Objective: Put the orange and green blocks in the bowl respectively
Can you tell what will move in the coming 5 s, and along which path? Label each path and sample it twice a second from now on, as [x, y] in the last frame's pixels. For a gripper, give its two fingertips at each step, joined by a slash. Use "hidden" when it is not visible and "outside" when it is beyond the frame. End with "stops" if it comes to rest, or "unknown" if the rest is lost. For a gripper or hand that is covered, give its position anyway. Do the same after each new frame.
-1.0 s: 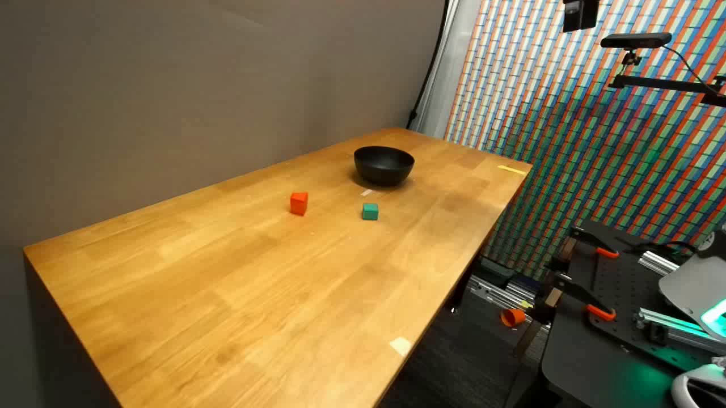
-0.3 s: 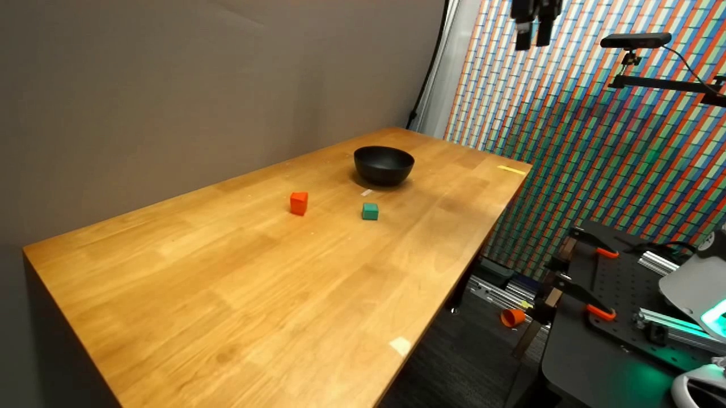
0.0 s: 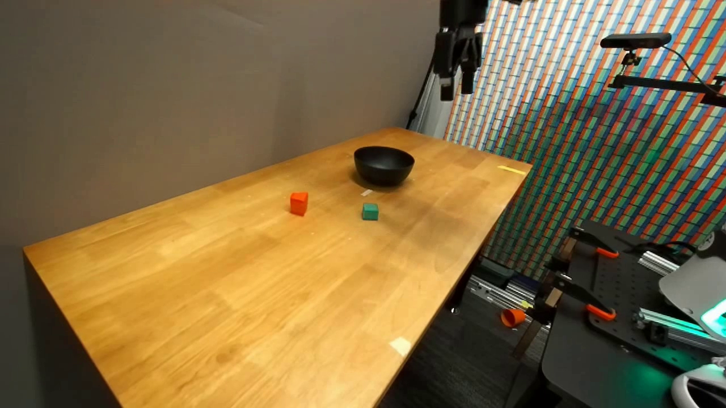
green block: [370, 212] [370, 212] [370, 212] [370, 212] [370, 212] [370, 212] [370, 211] [373, 204] [379, 192] [385, 179] [388, 173]
gripper: [469, 92]/[450, 99] [397, 141]/[383, 151] [381, 177]/[369, 186] [379, 197]/[366, 208] [382, 195]/[369, 207] [384, 201]/[370, 213] [381, 210]/[375, 216] [380, 189]/[373, 196] [389, 126]/[380, 134] [408, 126]/[389, 141] [368, 135]/[347, 147]

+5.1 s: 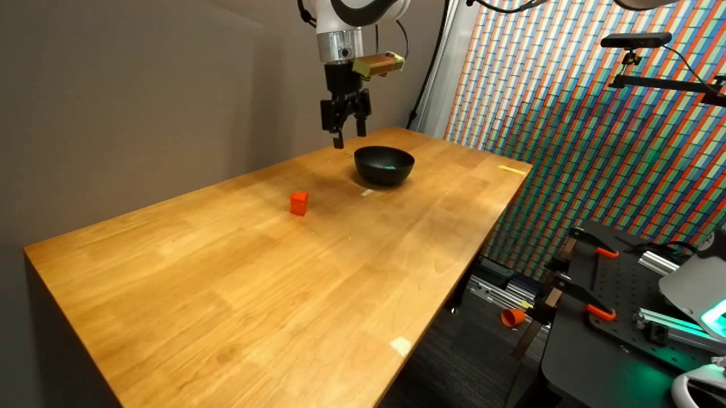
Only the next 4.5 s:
orange block: [298, 203] [298, 203] [298, 203] [295, 200] [298, 177] [329, 132] [376, 143] [395, 163] [395, 170] [395, 173]
gripper: [362, 137]/[341, 148] [325, 157]/[309, 168] [313, 189]/[302, 199] [306, 209]/[298, 217] [301, 187]/[295, 195] [332, 127]/[323, 134] [387, 126]/[377, 135] [430, 132]/[408, 149] [444, 101]/[427, 113] unknown

